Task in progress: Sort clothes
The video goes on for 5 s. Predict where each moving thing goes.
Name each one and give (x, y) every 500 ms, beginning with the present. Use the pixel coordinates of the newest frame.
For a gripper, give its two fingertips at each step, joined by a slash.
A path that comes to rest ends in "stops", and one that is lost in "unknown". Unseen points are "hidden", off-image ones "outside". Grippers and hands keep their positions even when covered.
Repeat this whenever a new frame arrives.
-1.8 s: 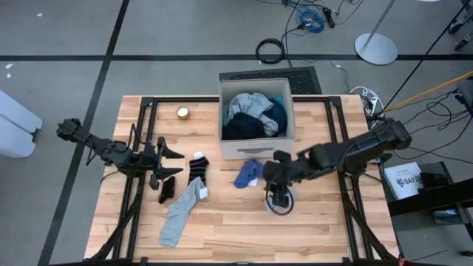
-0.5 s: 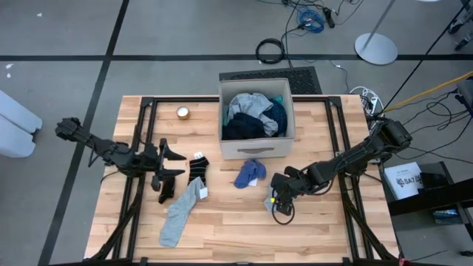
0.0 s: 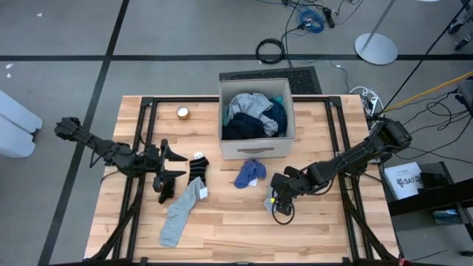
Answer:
gray sock: (278, 199) (278, 199) (278, 200) (277, 200) (276, 200) (276, 200) (265, 200) (242, 171) (254, 133) (264, 106) (264, 117)
robot's right gripper: (275, 199)/(276, 193) (274, 199)/(276, 193) (274, 199)/(275, 193) (274, 200)/(275, 194) (275, 200)/(276, 194) (276, 198)/(276, 197) (263, 197)/(263, 197) (245, 173)/(245, 173) (241, 112)/(241, 112) (267, 101)/(267, 101) (270, 114)/(271, 113)

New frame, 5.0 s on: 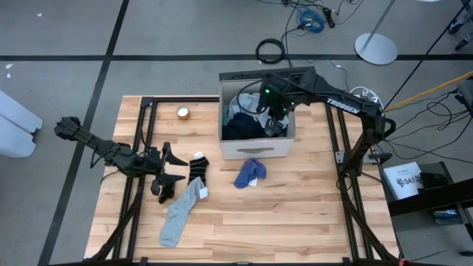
long gray sock: (181, 211) (181, 211) (181, 211) (181, 211) (181, 211) (181, 211) (181, 211) (183, 209) (199, 190) (207, 171) (209, 167)
robot's left gripper: (189, 165)/(187, 178) (189, 165)/(187, 178) (189, 170)/(186, 182) (195, 168)/(195, 180) (191, 179)/(195, 190) (186, 187)/(190, 197) (188, 191)/(190, 195) (193, 195)/(193, 196) (202, 185)/(202, 186) (205, 169)/(206, 170) (206, 167)/(206, 167)
robot's right gripper: (270, 114)/(271, 113) (271, 114)/(272, 110) (268, 118)/(271, 112) (265, 131)/(266, 125) (262, 142)/(263, 136) (261, 148)/(262, 141) (260, 147)/(261, 141) (260, 147)/(261, 141) (247, 156)/(247, 149) (226, 190)/(224, 182) (222, 188)/(222, 181)

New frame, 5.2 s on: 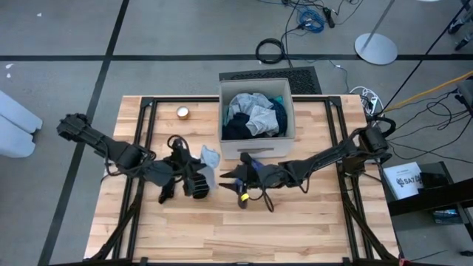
long gray sock: (209, 166) (212, 166) (212, 162) (222, 159) (231, 157) (248, 116) (263, 93) (264, 95) (264, 100) stops
robot's left gripper: (207, 163)/(208, 163) (211, 160)/(211, 161) (211, 160)/(211, 161) (212, 159)/(215, 168) (197, 148)/(201, 159) (195, 152)/(200, 162) (201, 160)/(205, 170) stops
robot's right gripper: (220, 183)/(221, 177) (215, 176)/(217, 170) (215, 170)/(215, 170) (215, 170)/(215, 170) (230, 149)/(230, 149) (255, 103)/(255, 103) (272, 77)/(272, 77) (259, 95)/(259, 95) (269, 103)/(269, 103) (267, 99)/(272, 92) (259, 102)/(265, 93)

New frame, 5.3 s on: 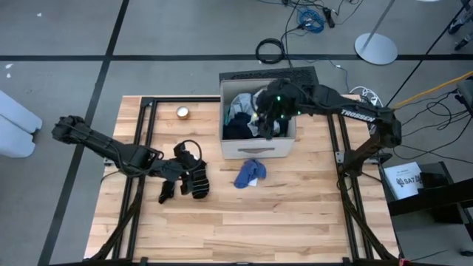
black striped sock: (198, 178) (198, 178) (198, 178) (200, 177) (202, 176) (206, 173) (211, 170) stops
robot's left gripper: (201, 163)/(204, 173) (203, 173)/(204, 183) (200, 172)/(202, 181) (200, 171)/(201, 179) (201, 173)/(201, 173) (207, 167)/(207, 167) stops
robot's right gripper: (252, 123)/(255, 113) (247, 165)/(248, 154) (244, 182)/(246, 171) (242, 183)/(244, 172) (241, 183)/(243, 172) (243, 188)/(244, 176) (235, 195)/(233, 182) (220, 182)/(222, 169) (213, 174)/(215, 161) (208, 171)/(210, 158) (209, 175)/(211, 162)

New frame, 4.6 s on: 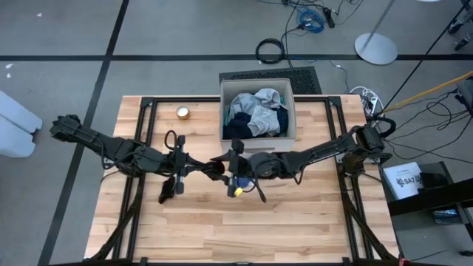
black striped sock: (214, 170) (212, 169) (210, 167) (219, 147) (230, 121) (239, 105) (240, 125) stops
robot's left gripper: (207, 164)/(207, 165) (207, 165)/(207, 165) (206, 161)/(207, 166) (202, 150)/(203, 158) (202, 150)/(203, 158) (201, 151)/(203, 159) (201, 151)/(203, 159) (200, 152)/(202, 160) (196, 169)/(196, 176) (175, 175)/(178, 180) (173, 177)/(177, 182)
robot's right gripper: (209, 173)/(210, 160) (209, 172)/(211, 161) (210, 165)/(210, 165) (222, 147)/(222, 147) (236, 105)/(236, 105) (240, 98)/(241, 97) (238, 101)/(243, 95) (234, 120)/(239, 113) (231, 160)/(234, 151) (229, 188)/(230, 177) (229, 190)/(230, 180)

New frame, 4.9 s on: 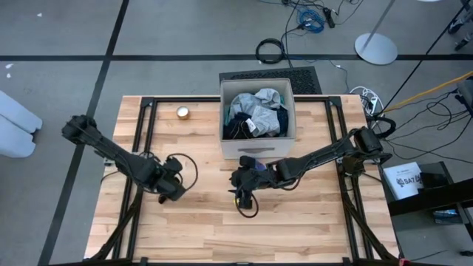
small black sock: (167, 190) hidden hidden hidden hidden (195, 182) (211, 185) (219, 192) (220, 198) (221, 202) (221, 196)
robot's left gripper: (172, 175)/(177, 180) (170, 184)/(174, 189) (172, 190)/(176, 195) (173, 191)/(174, 192) (174, 188)/(174, 188) (190, 184)/(190, 185) (211, 180)/(211, 180) (218, 192)/(218, 192) (219, 199)/(219, 200) (219, 202)/(219, 203) (221, 197)/(221, 200)
robot's right gripper: (229, 190)/(229, 180) (229, 191)/(230, 181) (229, 191)/(230, 181) (229, 191)/(230, 181) (231, 188)/(231, 178) (234, 192)/(234, 181) (234, 195)/(234, 184) (230, 210)/(227, 197) (225, 206)/(223, 194) (226, 204)/(224, 193) (225, 198)/(224, 198)

